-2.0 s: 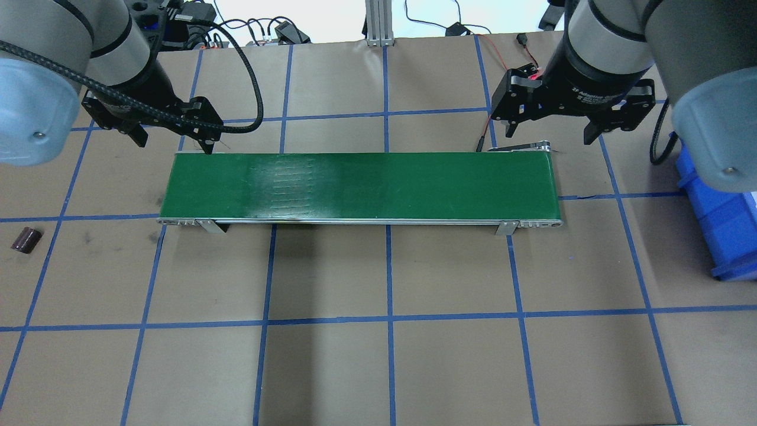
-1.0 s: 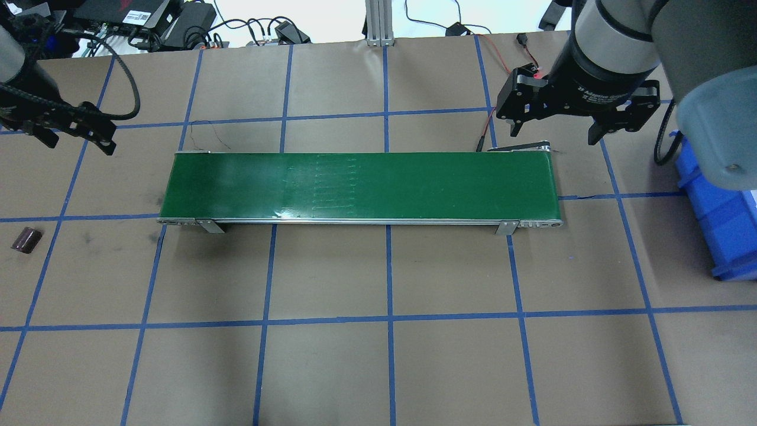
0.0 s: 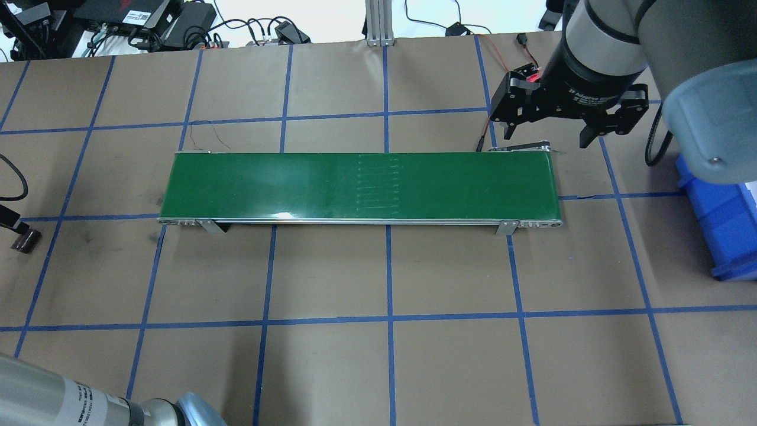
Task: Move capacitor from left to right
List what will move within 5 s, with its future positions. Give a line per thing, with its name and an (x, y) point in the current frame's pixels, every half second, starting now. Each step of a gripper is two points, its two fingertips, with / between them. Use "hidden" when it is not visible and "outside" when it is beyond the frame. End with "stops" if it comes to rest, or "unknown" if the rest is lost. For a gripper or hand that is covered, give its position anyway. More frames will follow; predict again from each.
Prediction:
dark cylindrical capacitor: (26, 240) (26, 240) (26, 240) (26, 240) (25, 240) (13, 234) (26, 189) (70, 156) (121, 147) (167, 144) (184, 153)
robot's left gripper: outside/(23, 231) (1, 237)/(34, 244) (4, 240)/(35, 248) (9, 241)/(35, 249) (18, 243)/(37, 249) (14, 237)/(25, 241) (17, 194)/(31, 198) (85, 146)/(100, 149) (136, 136)/(152, 138) (164, 144)/(179, 144) (181, 153)/(196, 154)

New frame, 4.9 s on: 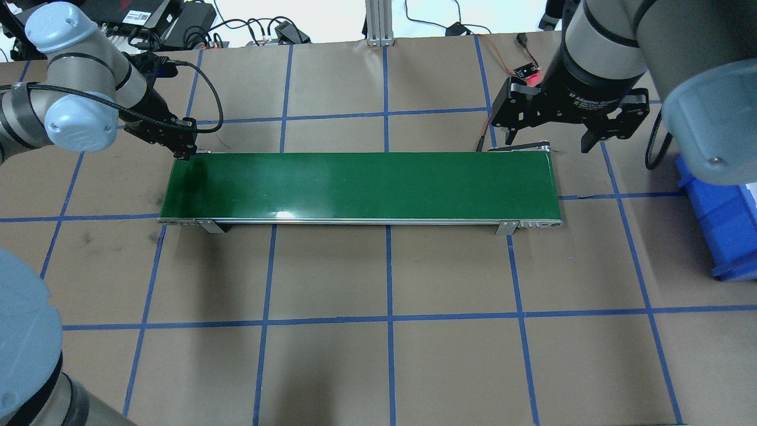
dark cylindrical capacitor: (183, 150) (185, 161) (191, 169) (201, 174) (220, 174) (250, 173) (279, 173) (303, 173) (331, 173) (353, 173) (369, 173)
robot's left gripper: (179, 151)/(194, 152) (182, 163)/(196, 163) (185, 175)/(199, 175) (179, 173)/(209, 169) (160, 145)/(208, 140) (139, 139)/(192, 134) (131, 141)/(185, 136) stops
robot's right gripper: (512, 139)/(580, 147) (510, 142)/(578, 147) (503, 146)/(568, 149) (491, 150)/(548, 152) (499, 140)/(549, 143) (498, 147)/(543, 150) (490, 154)/(534, 158) (487, 155)/(530, 160) (478, 155)/(520, 161) stops

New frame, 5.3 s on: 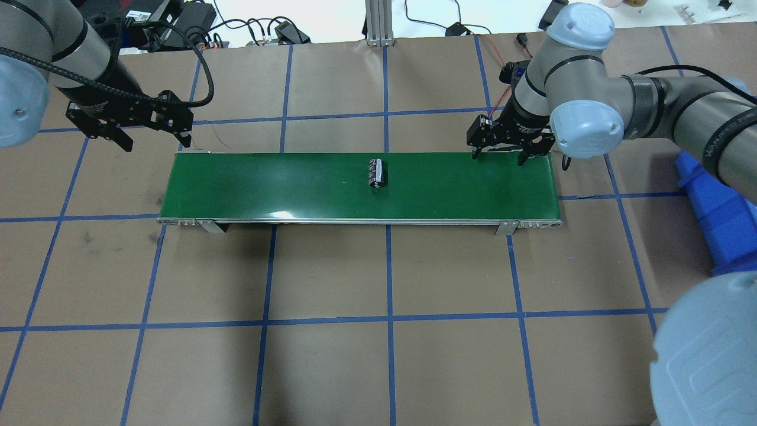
dark cylindrical capacitor: (376, 173) (400, 173) (424, 173) (448, 173) (472, 173) (491, 169) (514, 160) (537, 150) (613, 130) (713, 127) (753, 145)
robot's right gripper: (477, 155)/(518, 162) (475, 155)/(517, 163) (472, 158)/(514, 166) (469, 160)/(510, 167) (469, 162)/(511, 169) (473, 168)/(515, 173) (495, 175)/(520, 176) (520, 163)/(536, 163) (595, 129)/(613, 128) (705, 124)/(724, 120) (754, 150)/outside

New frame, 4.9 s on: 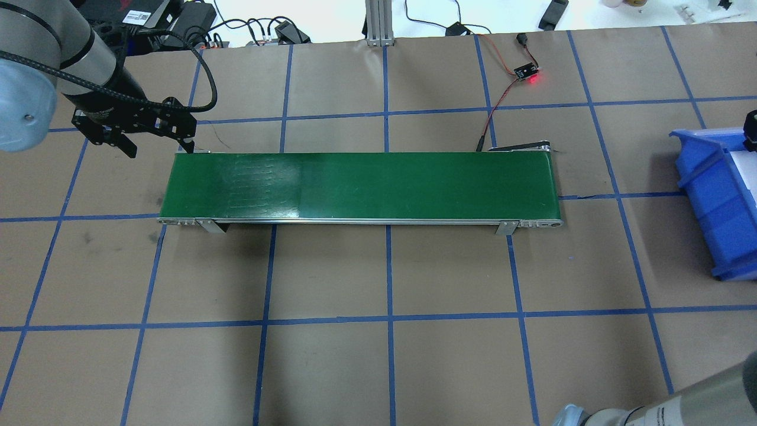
dark cylindrical capacitor: (753, 141) (753, 161) (752, 181) stops
robot's right gripper: (752, 145)/outside (756, 168)/outside (747, 184)/outside (743, 183)/outside (748, 177)/outside outside outside outside (673, 97)/(746, 86) (596, 100)/(666, 88) (569, 107)/(639, 97)

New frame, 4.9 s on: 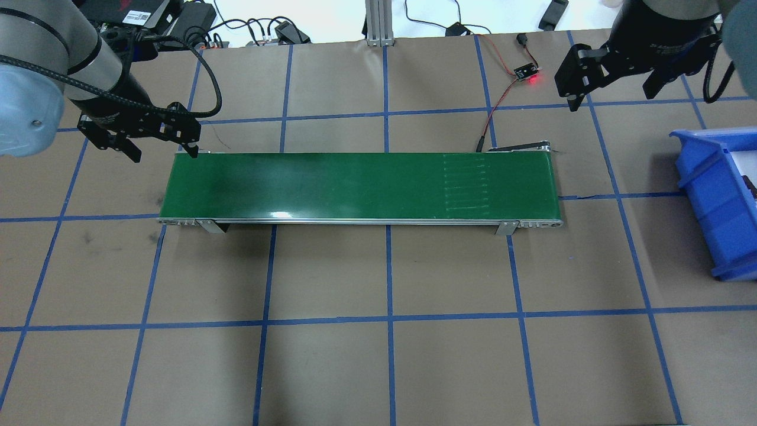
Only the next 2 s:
robot's right gripper: (574, 105)/(643, 94) (545, 114)/(614, 105) (537, 115)/(606, 107) (525, 112)/(592, 107) (523, 112)/(589, 107)

